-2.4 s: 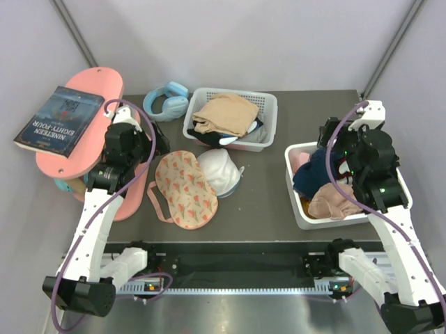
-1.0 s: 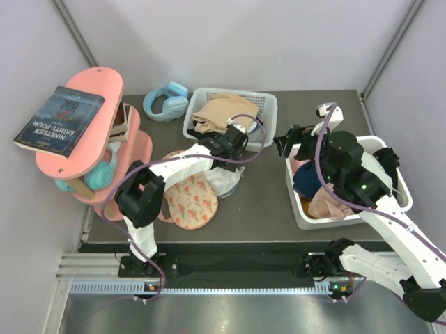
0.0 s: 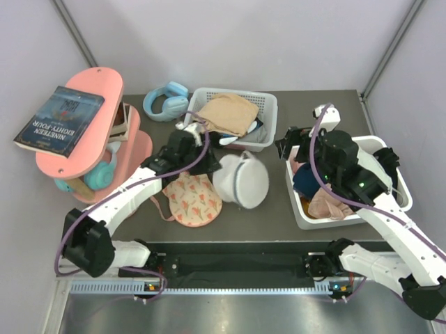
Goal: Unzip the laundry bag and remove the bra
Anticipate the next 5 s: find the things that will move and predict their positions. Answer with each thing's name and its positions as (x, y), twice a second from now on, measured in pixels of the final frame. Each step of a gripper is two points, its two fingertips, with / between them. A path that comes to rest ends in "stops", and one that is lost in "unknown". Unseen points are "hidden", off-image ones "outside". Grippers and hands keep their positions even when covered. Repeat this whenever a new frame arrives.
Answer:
white mesh laundry bag: (240, 180) (227, 184) (227, 184) (230, 183) (231, 170) (236, 180) (231, 181) (231, 181) (229, 187) (226, 176) (223, 172)
robot's left gripper: (208, 169)/(221, 167) (190, 165)/(210, 159) (204, 175)/(222, 169) (224, 172)/(224, 172) (224, 156)/(224, 156) (228, 177)/(245, 164) (200, 149)/(217, 137) (225, 147)/(235, 144) (229, 167)/(231, 167) (226, 163)/(227, 163) (215, 154)/(216, 154)
robot's right gripper: (277, 141)/(302, 138) (273, 143)/(297, 139) (270, 146)/(294, 142) (266, 149)/(289, 145) (263, 151)/(285, 147) (261, 153)/(284, 148) (260, 153)/(282, 148) (263, 152)/(285, 147) (264, 152)/(286, 148) (261, 154)/(283, 149) (247, 157)/(267, 150)

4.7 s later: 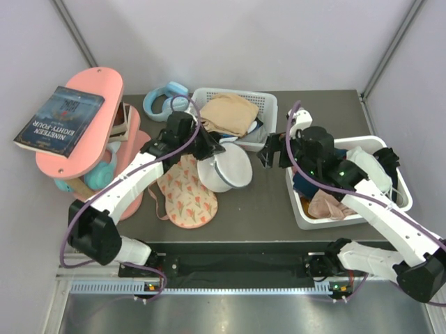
white mesh laundry bag: (225, 167) (222, 175) (227, 182) (232, 184) (234, 184) (236, 185) (235, 185) (235, 179) (237, 176) (234, 178) (232, 180)
robot's left gripper: (224, 150)/(224, 150) (215, 159)/(215, 159) (224, 168)/(224, 167) (226, 168)/(227, 168) (227, 168)/(227, 168) (228, 169)/(228, 169) (228, 168)/(228, 168) (228, 161)/(228, 161) (240, 155)/(245, 148) (214, 161)/(226, 149) (216, 178)/(226, 169)
robot's right gripper: (258, 153)/(280, 148) (242, 162)/(259, 155) (229, 183)/(240, 175) (224, 191)/(233, 184) (224, 188)/(233, 181) (229, 183)/(232, 181) (233, 180)/(233, 180) (244, 178)/(244, 178) (247, 178)/(248, 177) (230, 179)/(231, 179) (226, 184)/(226, 184)

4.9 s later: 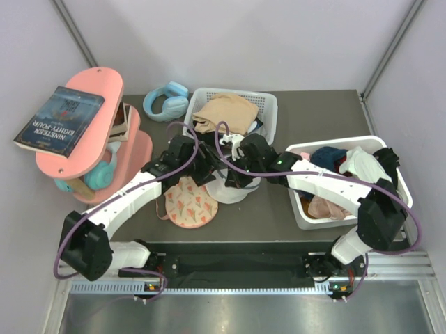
white mesh laundry bag: (232, 180) (233, 180) (229, 177) (228, 171) (243, 166) (239, 173) (242, 174) (241, 175) (239, 174) stops
robot's left gripper: (215, 177)/(227, 166) (225, 177)/(225, 177) (220, 173)/(220, 173) (220, 164)/(220, 164) (231, 154)/(231, 154) (205, 178)/(219, 169) (216, 190)/(225, 180) (223, 182)/(223, 182) (215, 180)/(215, 180) (221, 164)/(221, 164) (205, 172)/(218, 165)
robot's right gripper: (226, 184)/(226, 184) (226, 185)/(226, 185) (230, 186)/(231, 185) (243, 183)/(243, 183) (246, 174)/(246, 174) (232, 188)/(232, 187) (226, 193)/(226, 193) (227, 193)/(227, 193) (233, 193)/(233, 193) (235, 191)/(235, 191) (226, 192)/(226, 192)

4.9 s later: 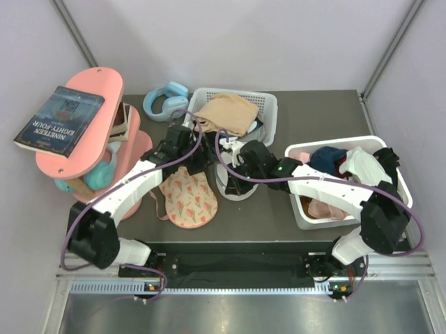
white mesh laundry bag: (238, 174) (235, 175) (234, 176) (226, 172) (227, 170) (226, 170) (231, 177) (228, 176) (224, 173) (227, 165) (227, 168)
robot's left gripper: (208, 168)/(221, 161) (212, 185)/(220, 179) (218, 179)/(218, 179) (211, 170)/(211, 170) (207, 162)/(220, 155) (201, 182)/(214, 172) (213, 180)/(217, 176) (216, 177)/(216, 177) (210, 172)/(210, 172) (217, 153)/(224, 149) (205, 173)/(216, 166)
robot's right gripper: (226, 192)/(226, 192) (224, 193)/(224, 192) (224, 192)/(224, 192) (233, 188)/(233, 188) (237, 187)/(238, 187) (229, 188)/(229, 188) (219, 193)/(219, 193) (221, 192)/(221, 192) (237, 188)/(237, 188) (236, 185)/(236, 185) (229, 187)/(230, 187)

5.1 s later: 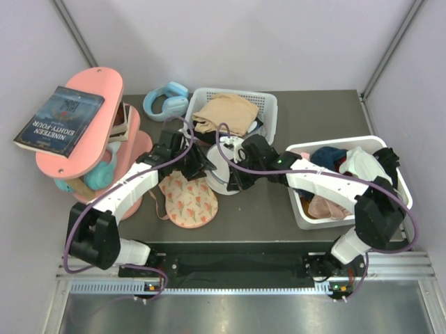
white mesh laundry bag: (226, 168) (226, 170) (223, 169) (223, 169) (219, 168) stops
robot's left gripper: (206, 174)/(215, 167) (214, 167)/(214, 167) (208, 166)/(208, 166) (205, 166)/(205, 166) (202, 167)/(202, 167) (203, 170)/(203, 170) (198, 168)/(209, 163) (190, 172)/(205, 163) (197, 176)/(199, 175) (197, 175)/(197, 175) (192, 177)/(204, 169)
robot's right gripper: (228, 189)/(228, 189) (227, 191)/(227, 190) (233, 190)/(233, 190) (249, 176)/(250, 176) (247, 170)/(248, 170) (246, 165)/(246, 165) (245, 179)/(245, 179) (234, 188)/(234, 187) (234, 188)/(234, 188) (242, 180)/(243, 180) (244, 171)/(249, 169)

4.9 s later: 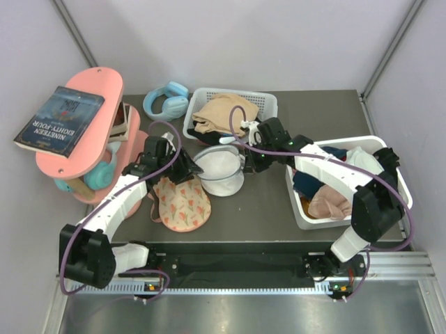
white mesh laundry bag: (219, 170) (220, 173) (220, 174) (220, 174) (221, 173) (221, 172) (220, 172) (220, 172) (228, 176) stops
robot's left gripper: (194, 176)/(202, 170) (177, 166)/(194, 153) (168, 173)/(187, 160) (167, 175)/(186, 161) (175, 179)/(194, 166) (186, 173)/(202, 161) (199, 165)/(199, 165) (190, 174)/(190, 174) (193, 175)/(193, 175) stops
robot's right gripper: (244, 171)/(246, 171) (231, 159)/(245, 150) (202, 192)/(213, 179) (207, 184)/(208, 183) (211, 174)/(212, 174) (217, 165)/(217, 165) (222, 162)/(222, 162) (254, 162)/(254, 161) (265, 168)/(279, 166) (235, 151)/(249, 146) (211, 182)/(220, 177)

